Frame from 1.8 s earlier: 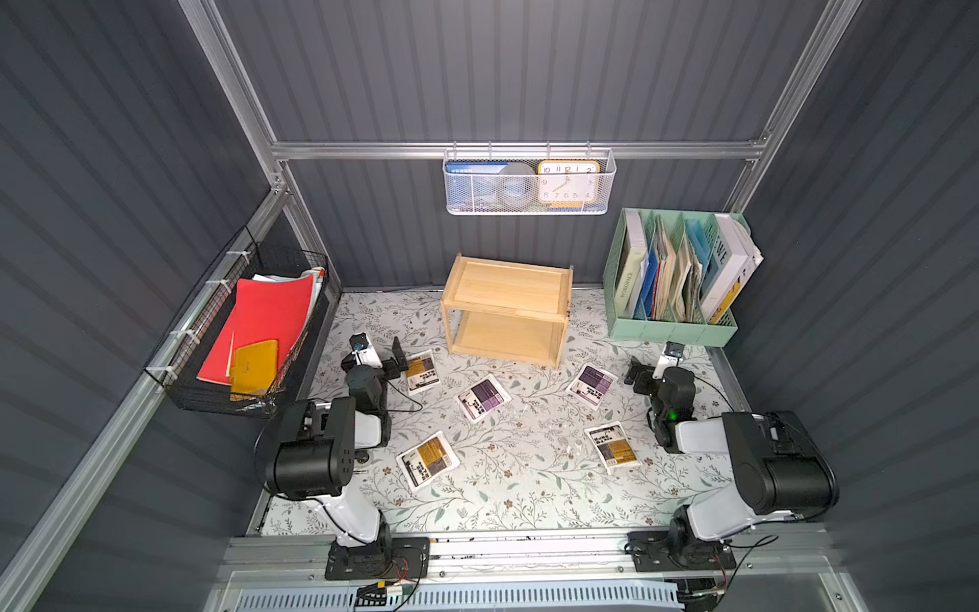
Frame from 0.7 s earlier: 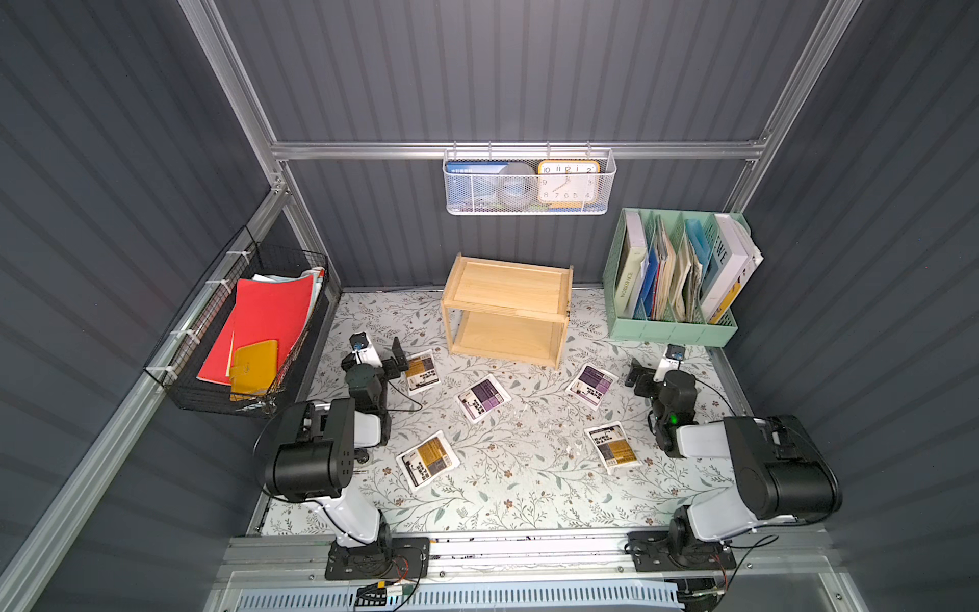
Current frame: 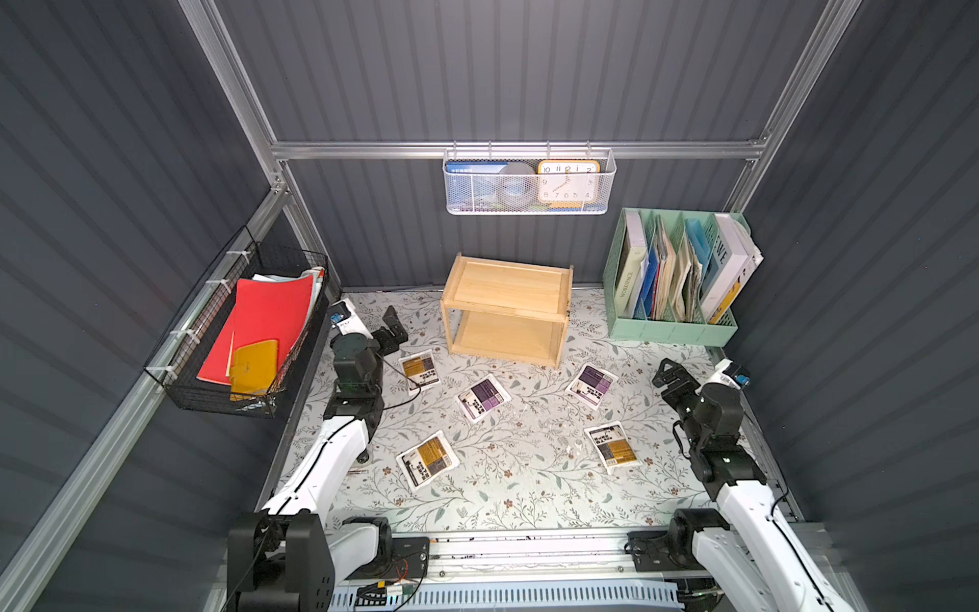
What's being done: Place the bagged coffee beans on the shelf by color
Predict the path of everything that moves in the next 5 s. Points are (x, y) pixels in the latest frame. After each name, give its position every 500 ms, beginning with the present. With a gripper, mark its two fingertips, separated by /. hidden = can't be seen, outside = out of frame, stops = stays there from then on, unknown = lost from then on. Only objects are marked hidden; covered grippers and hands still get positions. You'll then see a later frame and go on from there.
yellow coffee bag: (612, 445) (612, 445) (612, 445) (602, 437) (586, 422) (586, 422) (575, 422) (569, 418) (564, 416) (562, 425) (544, 459)
robot's left gripper: (356, 324)/(393, 310) (405, 352)/(438, 339) (446, 373)/(478, 364) (472, 388)/(504, 381) (474, 390)/(507, 382) (476, 390)/(509, 383) (476, 389)/(509, 382) (474, 387)/(507, 380) (475, 389)/(508, 381) stops
robot's right gripper: (664, 361)/(691, 385) (628, 414)/(654, 441) (621, 440)/(649, 468) (576, 441)/(606, 459) (583, 419)/(614, 439) (582, 418)/(615, 435) (542, 426)/(574, 436) (525, 400)/(558, 409) (539, 373)/(569, 382) (541, 398)/(571, 406) (530, 437)/(559, 446)

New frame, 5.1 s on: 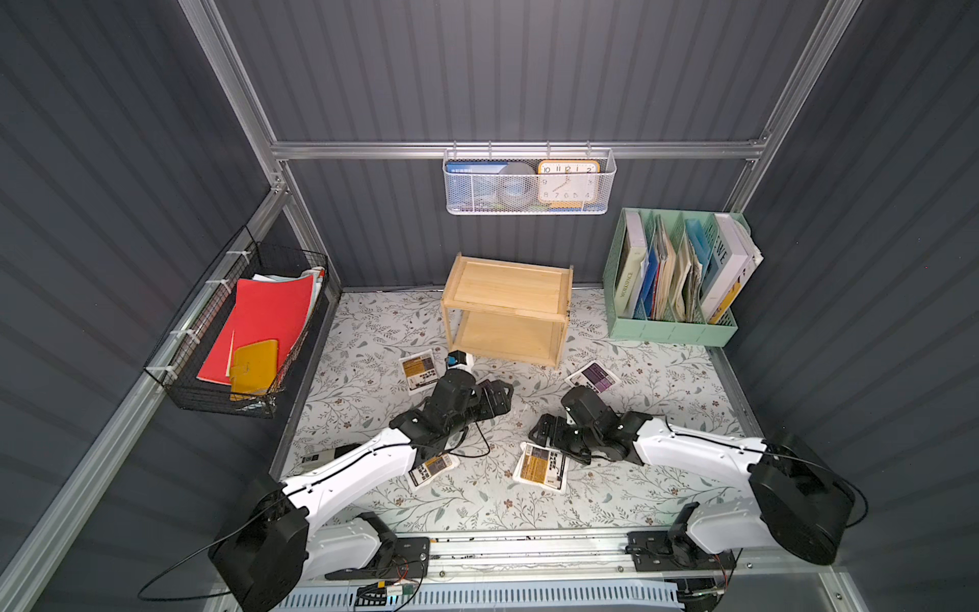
yellow coffee bag: (540, 467) (540, 467) (532, 455) (524, 444) (516, 433) (516, 434) (513, 436) (511, 437) (517, 434) (521, 402) (519, 332)
robot's left gripper: (479, 396)/(511, 388) (469, 412)/(501, 403) (465, 420)/(496, 406) (460, 425)/(491, 410) (463, 419)/(497, 408) (465, 418)/(500, 411) (466, 417)/(501, 411) (468, 418)/(503, 412) (469, 408)/(505, 401) (461, 370)/(498, 359) (405, 284)/(440, 269)
robot's right gripper: (530, 435)/(560, 446) (550, 459)/(581, 471) (494, 453)/(521, 468) (519, 430)/(543, 448) (545, 423)/(567, 442) (527, 430)/(545, 445) (517, 434)/(529, 444) (522, 443)/(523, 444) (528, 442)/(528, 442) (535, 414)/(536, 414) (529, 338)/(529, 338)

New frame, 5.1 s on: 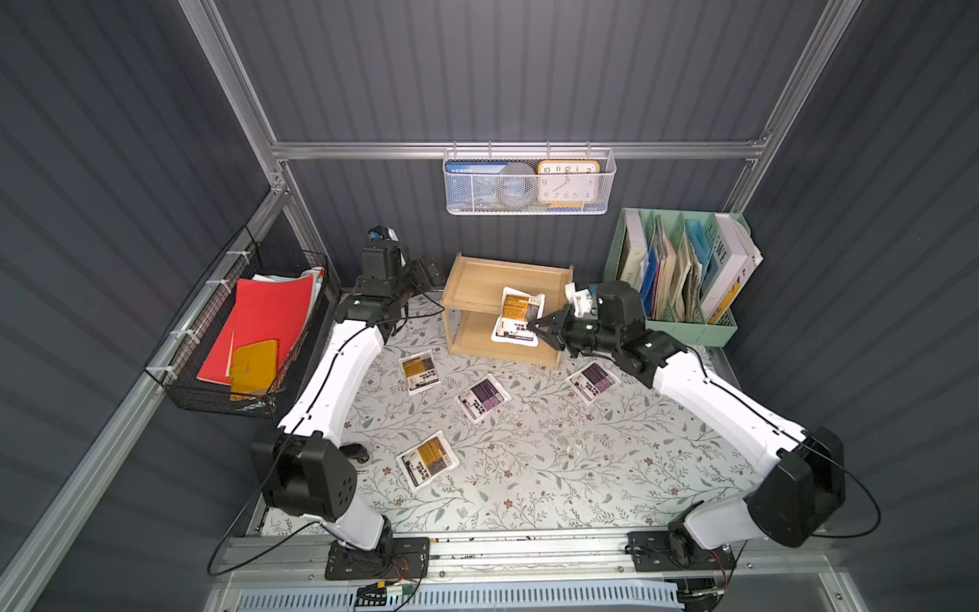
yellow coffee bag: (519, 317) (532, 291) (534, 285) (534, 285) (512, 283) (495, 289) stops
wooden two-tier shelf: (506, 311) (506, 311) (508, 311) (523, 315) stops
robot's left gripper: (403, 276)/(438, 261) (429, 272)/(457, 264) (445, 291)/(469, 284) (465, 305)/(489, 301) (422, 286)/(451, 272) (415, 282)/(446, 267) (416, 283)/(446, 267) (418, 288)/(448, 274) stops
robot's right gripper: (529, 324)/(530, 324) (541, 299)/(541, 300) (543, 293)/(543, 293) (543, 293)/(543, 294) (522, 291)/(522, 291) (503, 295)/(503, 295) (494, 291)/(499, 297) (498, 288)/(509, 299) (504, 292)/(507, 295) (500, 291)/(505, 295) (496, 283)/(509, 294)

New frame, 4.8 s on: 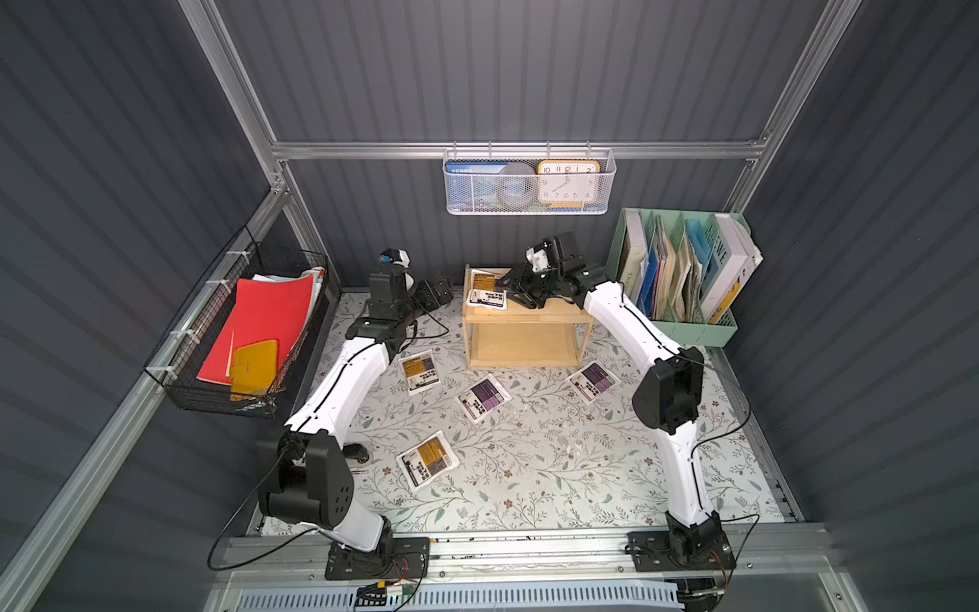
yellow coffee bag: (428, 459) (428, 459) (428, 459) (428, 459) (428, 459) (428, 456) (428, 456) (428, 457) hidden hidden (454, 430)
robot's left gripper: (420, 293)/(451, 279) (410, 312)/(443, 297) (407, 382)/(438, 364) (425, 421)/(454, 400) (425, 444)/(454, 420) (428, 454)/(459, 431) (461, 444)/(492, 425) (442, 440)/(471, 412) (431, 471)/(455, 436) (438, 469)/(462, 436) (466, 423)/(492, 396)
robot's right gripper: (496, 285)/(507, 295) (507, 285)/(523, 298) (511, 364)/(531, 371) (513, 444)/(542, 445) (525, 435)/(560, 438) (531, 423)/(567, 426) (527, 425)/(563, 430) (526, 430)/(561, 436) (529, 420)/(563, 427) (536, 410)/(569, 418) (538, 412)/(571, 420)

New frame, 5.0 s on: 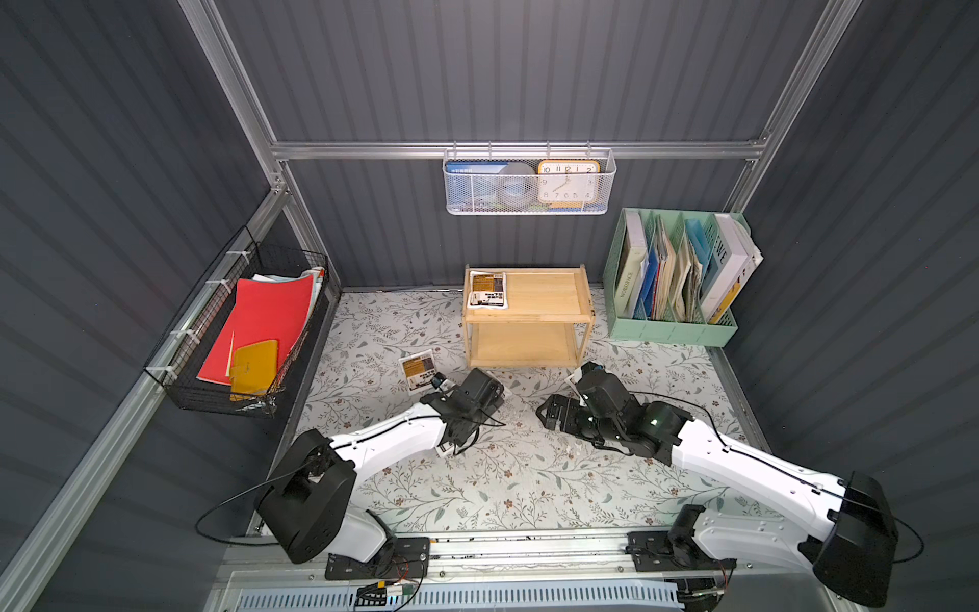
yellow coffee bag: (454, 430) (454, 428) (454, 428) (454, 429) (454, 430) (469, 442) (484, 455) (475, 455) stops
robot's left gripper: (466, 423)/(492, 396) (424, 404)/(449, 376) (421, 396)/(447, 371) (427, 404)/(453, 381) (437, 412)/(464, 389) (476, 435)/(502, 414) (461, 428)/(486, 403) (440, 414)/(465, 387) (435, 425)/(461, 398) (428, 444)/(457, 418) (427, 457)/(457, 431)
robot's right gripper: (538, 412)/(571, 420) (531, 428)/(562, 437) (530, 432)/(560, 443) (526, 432)/(555, 443) (524, 433)/(553, 444) (519, 434)/(549, 446) (504, 464)/(534, 476) (474, 437)/(499, 456) (478, 405)/(499, 428) (482, 460)/(509, 475) (472, 458)/(496, 474)

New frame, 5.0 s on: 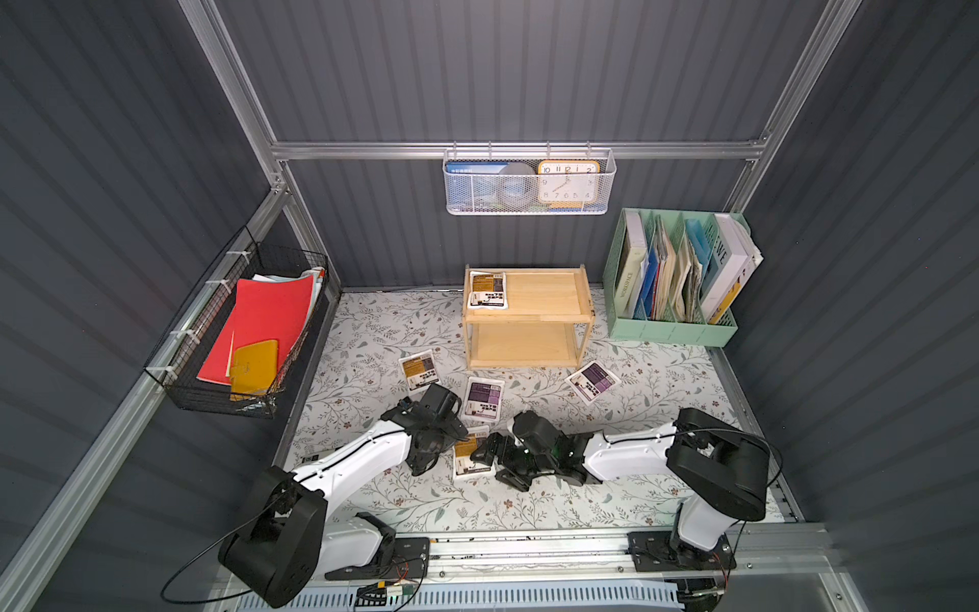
yellow coffee bag: (473, 454) (470, 453) (467, 453) (469, 452) (479, 443) (505, 398) (534, 336) (542, 300) (536, 293) stops
robot's left gripper: (427, 457)/(457, 431) (426, 461)/(458, 438) (426, 461)/(458, 437) (428, 456)/(459, 432) (435, 402)/(465, 376) (435, 339)/(469, 317) (450, 289)/(487, 273) (439, 280)/(474, 264) (441, 279)/(475, 263) (441, 287)/(475, 271) (442, 291)/(476, 276)
robot's right gripper: (472, 458)/(496, 474) (469, 451)/(490, 469) (470, 446)/(479, 458) (477, 456)/(478, 457) (484, 453)/(485, 454) (515, 400)/(516, 401) (547, 336)/(547, 337) (555, 296)/(555, 297) (540, 294)/(544, 300) stops

